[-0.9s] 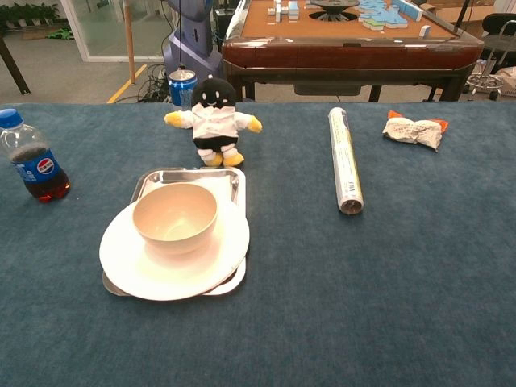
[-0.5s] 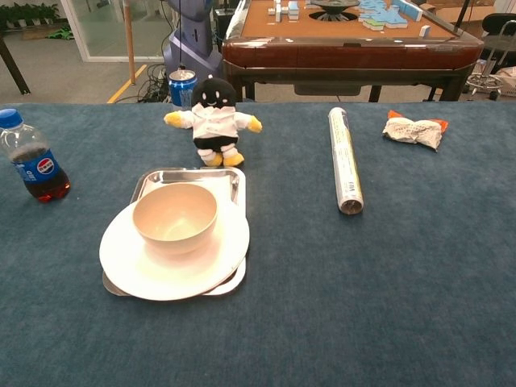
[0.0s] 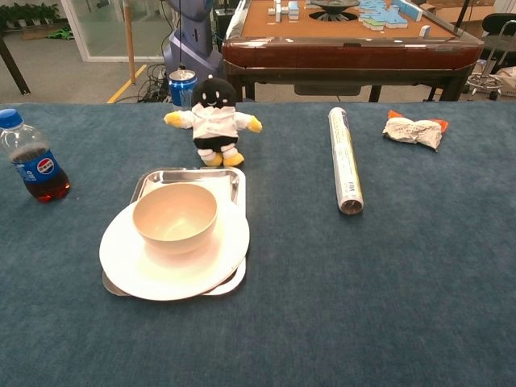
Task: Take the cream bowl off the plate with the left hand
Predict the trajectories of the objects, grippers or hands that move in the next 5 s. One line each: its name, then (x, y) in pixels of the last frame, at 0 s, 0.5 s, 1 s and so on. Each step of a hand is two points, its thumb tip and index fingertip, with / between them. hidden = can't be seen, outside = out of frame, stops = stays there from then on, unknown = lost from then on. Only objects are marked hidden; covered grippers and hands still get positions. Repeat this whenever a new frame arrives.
left robot hand: outside outside (27, 219)/(85, 164) (68, 225)/(119, 178) (99, 236)/(144, 195) (116, 243)/(154, 208) (126, 250)/(161, 216) (142, 261)/(176, 228) (152, 253)/(179, 226) (156, 248)/(178, 226) (161, 255)/(176, 237)

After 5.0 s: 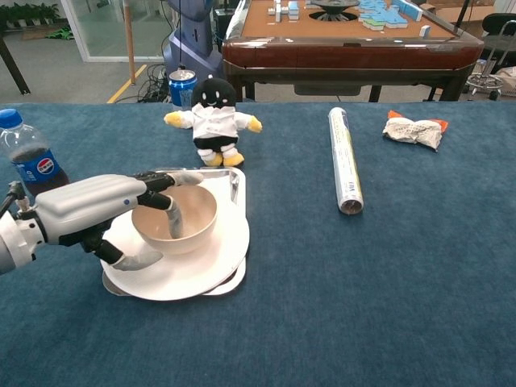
cream bowl: (175, 218) (175, 218) (162, 216) (144, 214) (126, 203) (103, 185) (73, 182) (53, 196) (78, 206) (67, 217) (62, 222)
left robot hand: (161, 255)/(176, 237) (163, 250)/(164, 238) (158, 248)/(156, 236) (154, 244)/(142, 234) (144, 232)/(126, 225) (123, 213)/(104, 206) (93, 210)/(74, 205) (73, 223)/(56, 214) (86, 231)/(85, 221) (73, 225)/(89, 208) (42, 213)/(79, 175)

